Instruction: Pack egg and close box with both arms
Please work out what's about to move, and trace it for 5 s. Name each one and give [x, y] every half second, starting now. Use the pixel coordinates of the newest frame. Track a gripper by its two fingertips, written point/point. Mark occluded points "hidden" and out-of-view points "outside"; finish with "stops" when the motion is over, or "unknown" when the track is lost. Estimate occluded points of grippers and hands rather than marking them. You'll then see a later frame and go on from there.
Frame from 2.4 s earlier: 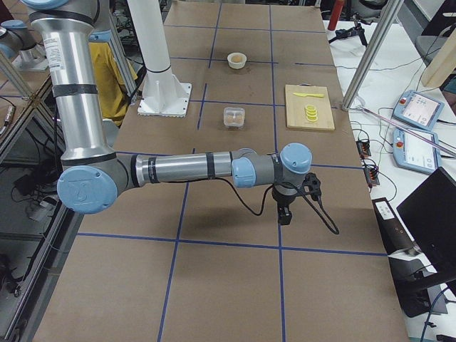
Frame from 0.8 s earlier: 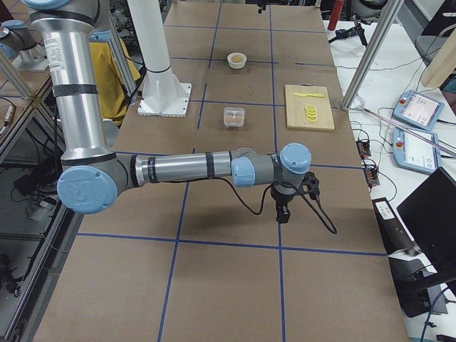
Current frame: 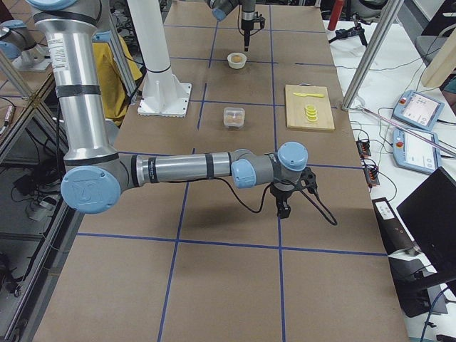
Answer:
brown egg: [237, 58] [237, 58] [237, 58] [237, 58] [237, 58] [237, 58] [237, 58] [239, 56] [241, 54] [241, 63] [239, 79]
robot's left gripper: [248, 44]/[247, 50] [241, 51]/[241, 60] [240, 53]/[240, 61] [239, 54]/[239, 62] [238, 55]/[238, 63] [238, 55]/[238, 63] [238, 55]/[238, 63] [237, 57]/[237, 62] [239, 50]/[239, 55] [244, 56]/[244, 60] [241, 79]/[240, 83]

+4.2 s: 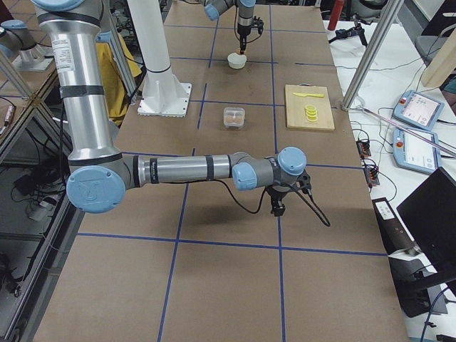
brown egg: [242, 53] [240, 69] [238, 86] [235, 99] [232, 106] [230, 109] [230, 111] [230, 112] [230, 113] hidden hidden
robot's left gripper: [242, 49]/[242, 54] [243, 66]/[242, 70] [241, 86]/[239, 89] [239, 99]/[236, 103] [233, 104]/[231, 108] [232, 106]/[230, 109] [233, 106]/[231, 109] [235, 103]/[230, 110] [238, 101]/[233, 108] [251, 81]/[246, 88] [264, 61]/[258, 67]
robot's right gripper: [267, 191]/[273, 212] [267, 188]/[273, 210] [267, 188]/[273, 209] [267, 187]/[273, 208] [267, 187]/[273, 208] [267, 187]/[273, 208] [267, 187]/[273, 208] [267, 187]/[272, 209] [267, 184]/[272, 205] [261, 159]/[263, 179] [245, 140]/[244, 148]

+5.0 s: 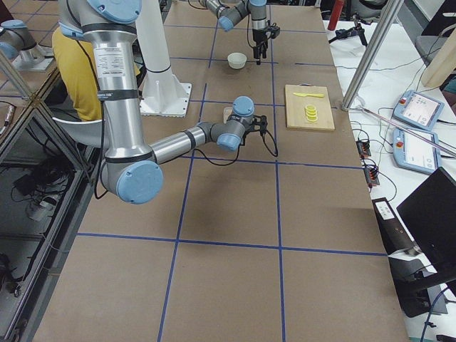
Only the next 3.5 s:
robot's left gripper: [264, 60]/[259, 66] [268, 55]/[262, 62] [274, 46]/[268, 53] [280, 26]/[274, 33] outside/[275, 9] outside outside outside
robot's right gripper: [244, 138]/[243, 145] [238, 106]/[238, 106] [242, 88]/[242, 88] [257, 97]/[254, 107] [275, 138]/[274, 158] [283, 179]/[287, 202] [285, 188]/[291, 211] [287, 187]/[292, 210]

